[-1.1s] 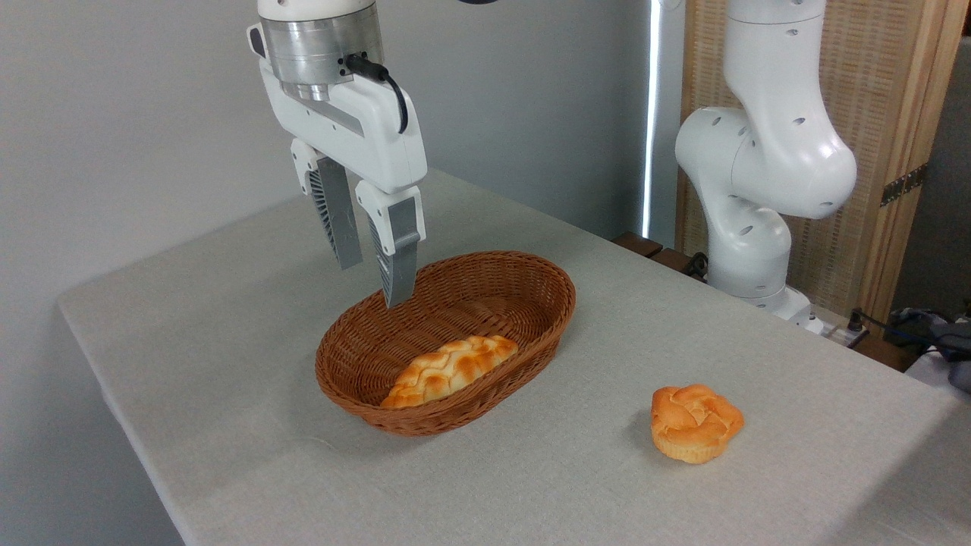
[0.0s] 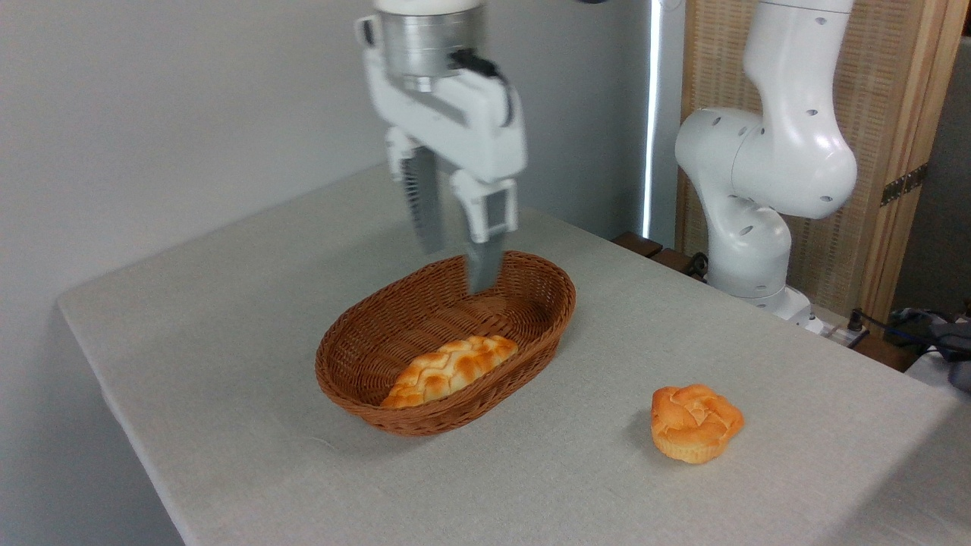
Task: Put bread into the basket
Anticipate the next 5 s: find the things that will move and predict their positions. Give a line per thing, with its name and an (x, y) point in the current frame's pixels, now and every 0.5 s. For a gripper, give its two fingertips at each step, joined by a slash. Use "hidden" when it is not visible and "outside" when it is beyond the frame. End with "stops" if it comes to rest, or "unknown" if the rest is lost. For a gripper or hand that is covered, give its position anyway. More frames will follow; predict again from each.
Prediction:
round orange bread roll: (695, 423) (695, 423) (695, 423) (691, 416) (690, 412) (676, 402) (651, 385) (627, 369) (499, 286) (472, 296) (474, 312)
robot gripper: (434, 252)/(481, 291) (537, 309)/(584, 353) (639, 366)/(688, 415) (660, 397)/(706, 447) (665, 406)/(704, 449) (653, 397)/(686, 434) (628, 379)/(659, 411) (604, 361)/(631, 388) (478, 279)/(505, 306) (451, 289)/(475, 313) (445, 285)/(479, 320)

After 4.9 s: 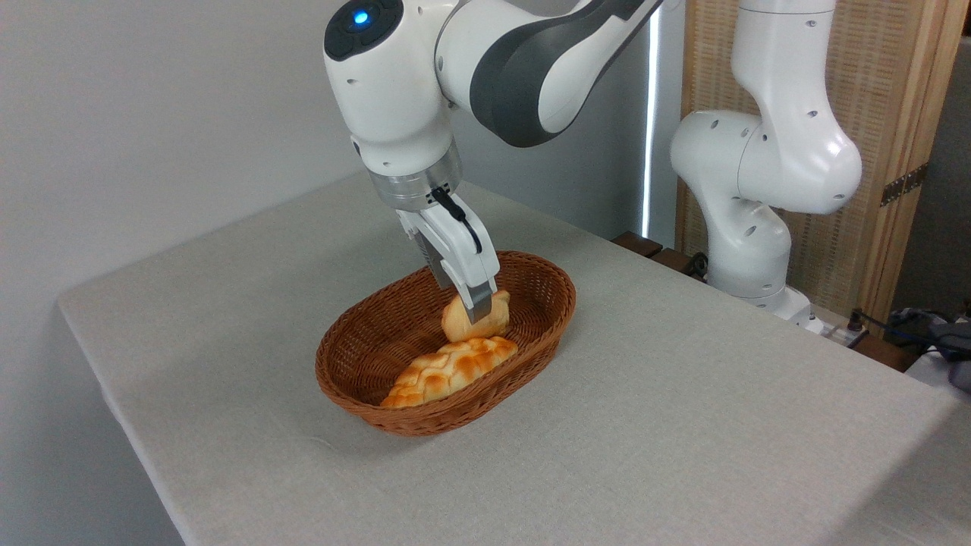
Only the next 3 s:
round orange bread roll: (476, 315) (466, 296) stops
robot gripper: (446, 285)/(479, 320) (442, 282)/(476, 318) (381, 237)/(425, 284) (358, 232)/(407, 273) (334, 240)/(383, 280) (342, 244)/(390, 284) (352, 244)/(399, 285)

